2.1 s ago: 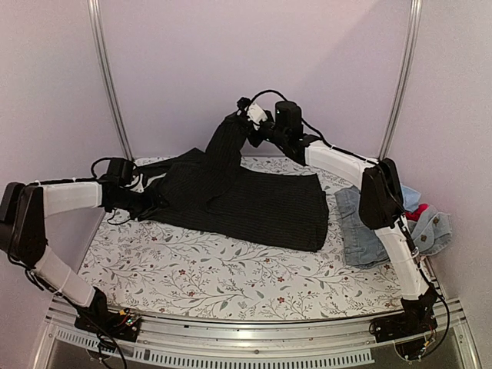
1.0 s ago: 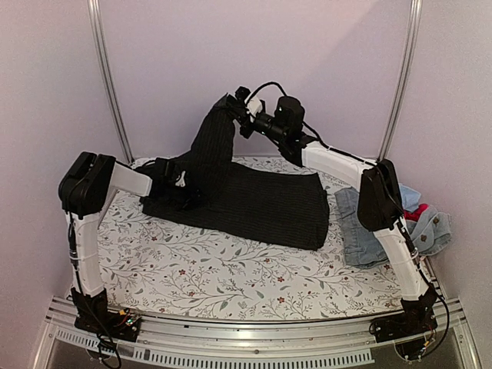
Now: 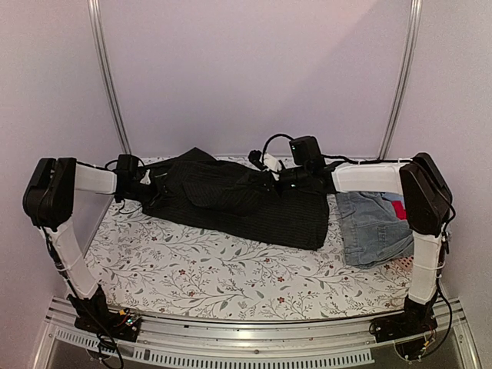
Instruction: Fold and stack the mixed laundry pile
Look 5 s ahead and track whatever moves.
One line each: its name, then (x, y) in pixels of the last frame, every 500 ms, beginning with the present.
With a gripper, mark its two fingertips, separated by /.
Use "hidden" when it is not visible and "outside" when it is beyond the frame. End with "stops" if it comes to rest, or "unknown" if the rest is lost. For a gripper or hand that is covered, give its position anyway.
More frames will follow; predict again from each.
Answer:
left gripper: (164, 195)/(166, 192) (162, 197)/(165, 194) (168, 177)/(169, 174) (165, 183)/(167, 180) (164, 184)/(166, 181) (163, 186)/(164, 183) (162, 186)/(163, 183) (160, 187)/(162, 184) (158, 190)/(160, 187) (156, 194)/(159, 191) (153, 202)/(156, 199)
right gripper: (251, 182)/(251, 178) (255, 176)/(254, 172) (253, 159)/(252, 155) (271, 211)/(269, 208) (302, 208)/(291, 203) (306, 223)/(294, 221) (304, 229)/(293, 228) (309, 226)/(303, 224) (316, 214)/(312, 211) (320, 210)/(316, 207) (319, 215)/(314, 213)

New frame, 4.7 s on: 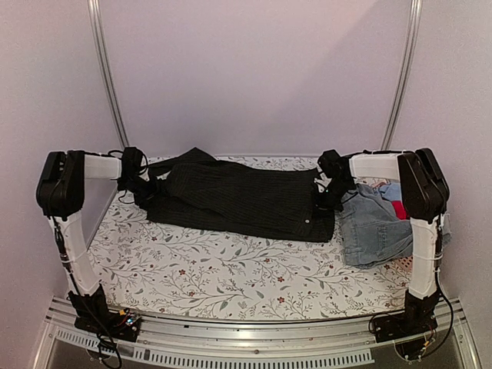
black pinstriped shirt: (239, 198) (238, 201) (226, 223) (225, 224) (223, 224) (226, 230) (228, 234) stops
left gripper: (155, 196)/(158, 193) (151, 207)/(155, 205) (131, 227)/(135, 224) (131, 226)/(136, 222) (138, 202)/(150, 194) (143, 230)/(156, 224) (145, 243)/(161, 240) (123, 183)/(137, 172) (124, 175)/(137, 162) (135, 176)/(141, 173) (187, 133)/(188, 130)
right gripper: (321, 211)/(316, 209) (318, 219)/(313, 217) (314, 246)/(308, 246) (316, 244)/(309, 243) (308, 218)/(290, 217) (308, 240)/(292, 241) (310, 254)/(295, 255) (309, 226)/(293, 227) (311, 226)/(294, 227) (311, 227)/(294, 228) (316, 227)/(299, 227)

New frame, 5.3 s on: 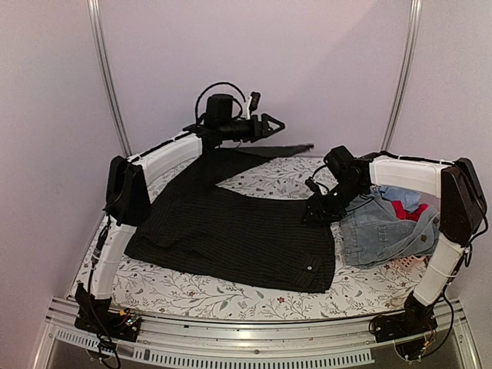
black pinstriped shirt: (233, 228) (233, 232) (233, 234) (233, 234) (232, 233) (232, 233) (232, 233) (231, 236) (228, 241) stops
left gripper: (283, 127)/(284, 125) (213, 151)/(220, 149) (194, 177)/(204, 174) (204, 186)/(211, 184) (190, 183)/(193, 181) (166, 180)/(171, 177) (151, 211)/(162, 207) (142, 246)/(157, 242) (135, 254)/(153, 250) (141, 204)/(165, 196) (145, 194)/(167, 185)
right gripper: (320, 224)/(303, 222) (314, 225)/(297, 224) (307, 227)/(290, 228) (292, 234)/(274, 236) (285, 247)/(268, 251) (287, 253)/(272, 257) (291, 251)/(276, 256) (296, 254)/(281, 259) (301, 256)/(285, 260) (319, 207)/(302, 207) (320, 200)/(305, 198)

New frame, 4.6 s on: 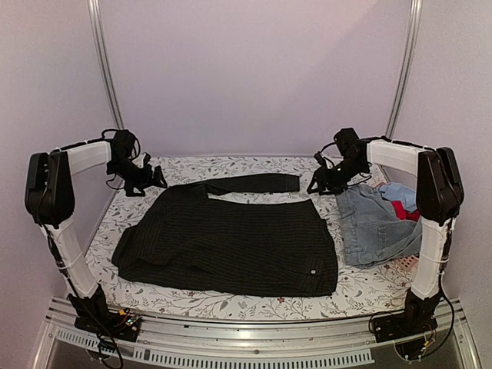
left gripper: (144, 194)/(167, 186) (145, 194)/(167, 185) (151, 192)/(168, 185) (156, 191)/(169, 185) (161, 189)/(170, 185) (167, 188)/(171, 185) (168, 185)/(173, 182) (166, 190)/(175, 184) (166, 186)/(174, 182) (167, 183)/(172, 180) (167, 179)/(171, 177)
right gripper: (324, 194)/(307, 192) (319, 202)/(304, 200) (317, 202)/(305, 200) (315, 203)/(306, 200) (313, 203)/(307, 200) (311, 203)/(307, 201) (311, 203)/(307, 201) (311, 203)/(307, 201) (313, 199)/(309, 196) (315, 194)/(311, 191) (317, 189)/(313, 186)

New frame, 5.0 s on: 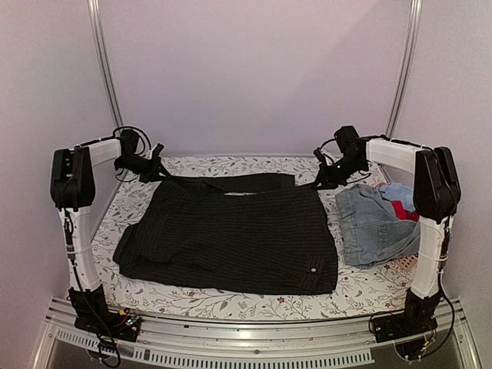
black pinstriped shirt: (230, 236) (231, 239) (231, 246) stops
left gripper: (167, 179)/(171, 177) (161, 187)/(165, 185) (157, 212)/(161, 209) (151, 216)/(163, 209) (164, 188)/(178, 183) (200, 179)/(212, 175) (215, 191)/(226, 187) (220, 189)/(230, 184) (239, 197)/(246, 191) (245, 189)/(249, 187) (244, 175)/(247, 173)
right gripper: (317, 189)/(313, 186) (322, 199)/(319, 196) (324, 215)/(320, 212) (328, 217)/(315, 214) (314, 214)/(300, 213) (306, 224)/(290, 223) (310, 231)/(293, 232) (314, 232)/(298, 233) (317, 225)/(301, 224) (322, 209)/(304, 205) (318, 198)/(298, 185)

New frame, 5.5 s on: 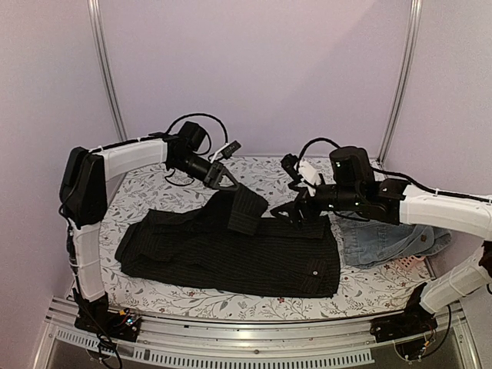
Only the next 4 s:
left gripper: (235, 189)/(238, 185) (213, 222)/(216, 219) (217, 216)/(221, 213) (218, 216)/(221, 213) (215, 211)/(218, 208) (200, 184)/(203, 181) (185, 157)/(189, 153) (172, 152)/(175, 148) (169, 177)/(174, 173)
right gripper: (294, 224)/(271, 211) (264, 234)/(249, 228) (242, 239)/(230, 234) (244, 246)/(234, 242) (235, 236)/(230, 232) (231, 221)/(227, 218) (226, 207)/(224, 203) (228, 193)/(227, 189) (228, 209)/(227, 205)

